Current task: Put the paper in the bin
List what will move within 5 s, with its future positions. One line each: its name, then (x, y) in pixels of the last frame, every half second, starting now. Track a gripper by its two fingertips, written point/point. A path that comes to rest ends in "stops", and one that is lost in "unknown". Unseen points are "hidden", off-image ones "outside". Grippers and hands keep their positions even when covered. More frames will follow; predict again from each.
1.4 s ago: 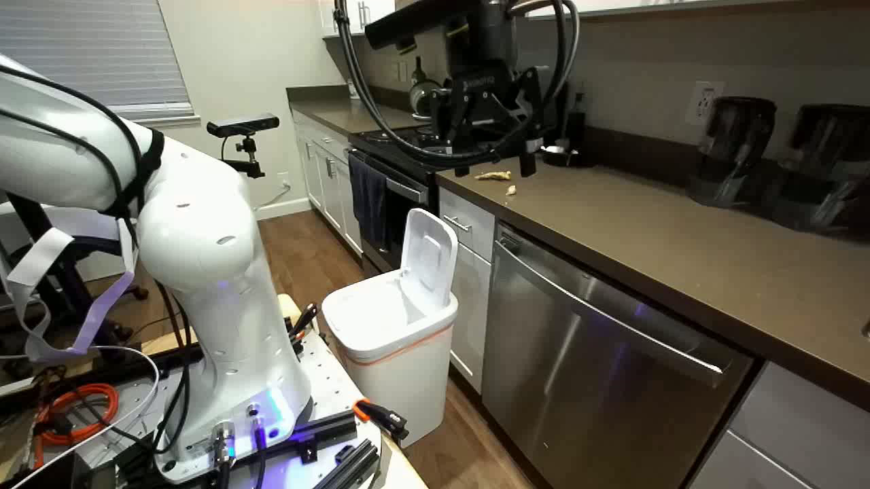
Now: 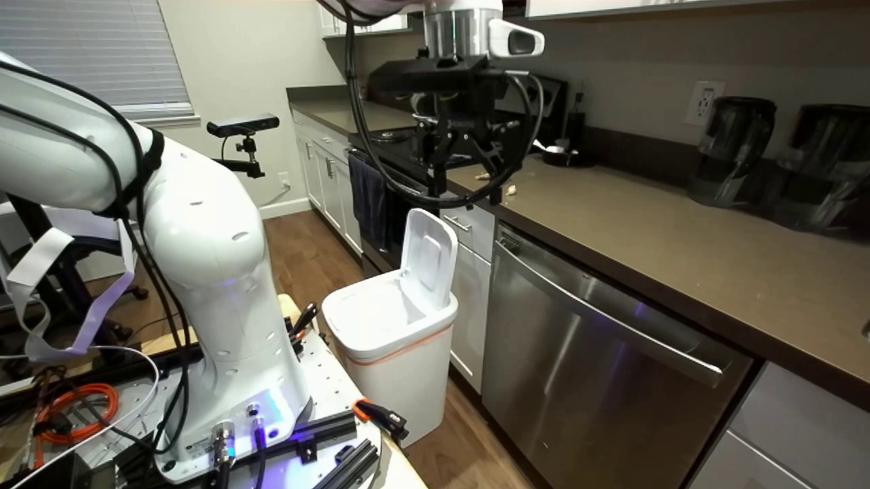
gripper: (496, 204)/(445, 194) (480, 208)/(441, 197) (474, 218)/(439, 207) (468, 201)/(434, 192) (466, 192)/(434, 187) (491, 179)/(459, 178) (502, 179)/(471, 178) (502, 179)/(470, 178) (512, 176)/(480, 175) (520, 187)/(490, 185) (521, 190)/(503, 190)

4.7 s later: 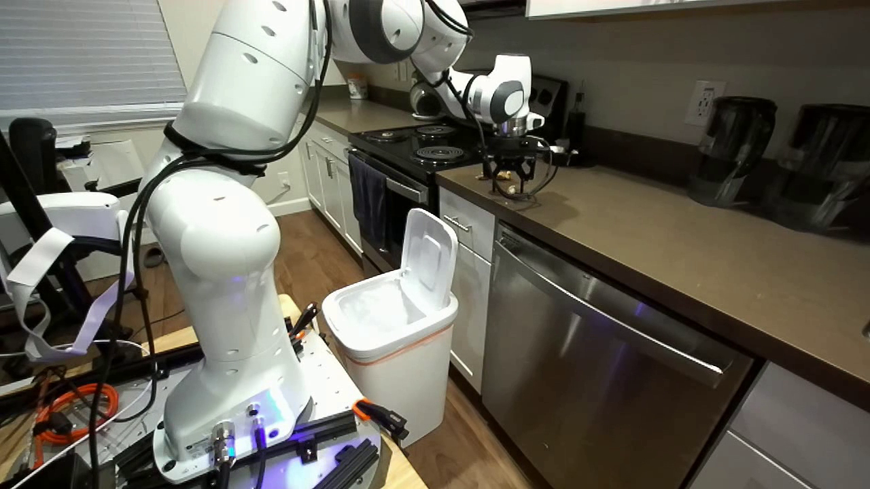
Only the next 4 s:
small crumpled paper: (511, 190) (511, 190) (511, 190) (511, 190) (508, 184) (490, 159) (463, 143) (443, 152) (422, 160)
gripper: (521, 191)/(495, 189) (525, 188)/(503, 188) (529, 184)/(504, 184) (524, 192)/(507, 191) (517, 191)/(510, 191) (498, 161)/(492, 161) (463, 144)/(456, 144) (433, 158)/(426, 158) (426, 171)/(407, 170)

